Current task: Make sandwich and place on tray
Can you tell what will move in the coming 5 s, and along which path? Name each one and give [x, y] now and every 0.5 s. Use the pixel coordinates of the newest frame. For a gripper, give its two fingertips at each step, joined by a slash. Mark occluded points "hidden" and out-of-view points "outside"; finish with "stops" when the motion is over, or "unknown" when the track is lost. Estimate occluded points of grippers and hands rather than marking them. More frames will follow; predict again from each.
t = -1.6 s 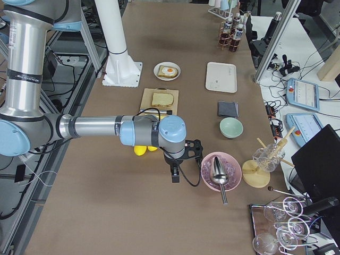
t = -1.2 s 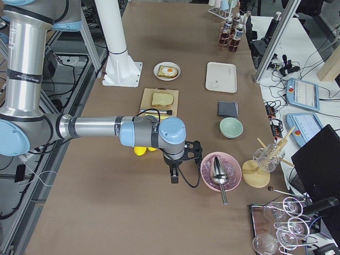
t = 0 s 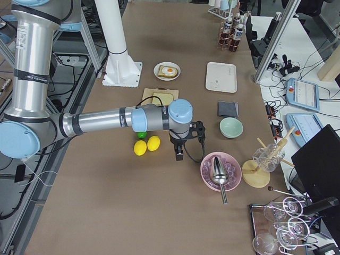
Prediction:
robot's right gripper: [176, 141]/[178, 159] [180, 118]/[181, 134] [179, 102]/[178, 116] [172, 95]/[170, 108] [166, 91]/[164, 102] [163, 95]/[161, 104] [163, 97]/[161, 106] [163, 99]/[161, 107] [162, 100]/[161, 107] [162, 102]/[161, 106] [162, 101]/[162, 102]

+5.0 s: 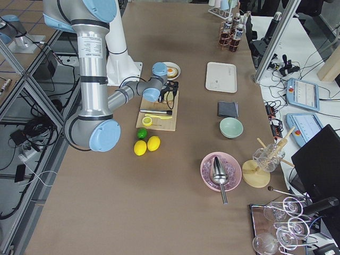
plain bread slice: [163, 97] [164, 87] [166, 78] [168, 68] stops
robot's right gripper: [162, 100]/[162, 101] [166, 87]/[166, 88] [167, 73]/[166, 74] [167, 70]/[167, 70] [164, 71]/[164, 72] [163, 72]/[163, 73] [165, 72]/[164, 72] [167, 70]/[167, 71] [168, 70]/[167, 71] [167, 71]/[167, 72] [168, 68]/[167, 74]

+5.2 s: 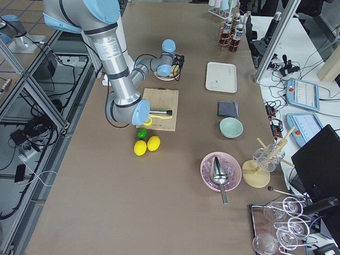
robot's left gripper: outside outside outside outside [191, 0]/[190, 5] [192, 14]/[191, 18] [186, 34]/[184, 37] [175, 48]/[173, 52] [172, 57]/[170, 60] [169, 61]/[168, 63] [168, 63]/[166, 65]
robot's right gripper: [170, 66]/[168, 75] [179, 70]/[176, 81] [185, 85]/[184, 97] [186, 110]/[186, 124] [185, 130]/[188, 146] [183, 141]/[186, 157] stops

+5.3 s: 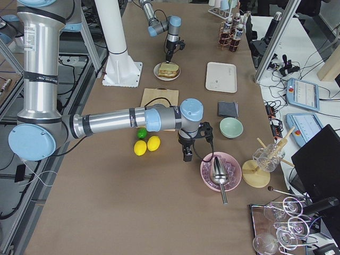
plain bread slice: [169, 67] [170, 67] [172, 67] [181, 66] [194, 65] [208, 64] [217, 67] [221, 69] stops
round white plate: [167, 71] [169, 71] [171, 70] [180, 69] [194, 68] [207, 66] [216, 69] [220, 72] stops
bread slice with fried egg: [167, 72] [169, 71] [171, 71] [181, 70] [194, 69] [208, 68] [216, 71] [221, 73] stops
robot's left gripper: [168, 64]/[166, 66] [167, 65]/[167, 65] [170, 64]/[170, 64] [175, 61]/[175, 61] [186, 59]/[186, 59] [203, 59]/[203, 59] [214, 62]/[214, 62] [218, 64]/[218, 64] [217, 66]/[217, 67] [217, 67]/[217, 68] [219, 64]/[219, 66]

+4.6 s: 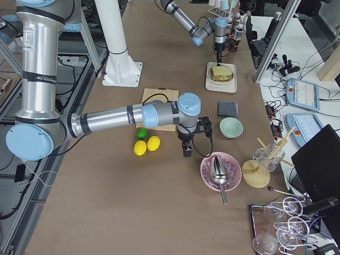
robot's left gripper: [217, 67]/[217, 68] [218, 62]/[220, 65] [213, 49]/[214, 52] [209, 29]/[209, 32] [205, 6]/[203, 10] outside outside outside outside stops
robot's right gripper: [182, 138]/[186, 155] [182, 137]/[186, 154] [183, 137]/[187, 153] [184, 137]/[187, 154] [183, 139]/[187, 155] [181, 143]/[184, 159] [178, 151]/[181, 168] [176, 158]/[178, 175] [175, 161]/[177, 179] [175, 160]/[178, 177] [177, 153]/[180, 170]

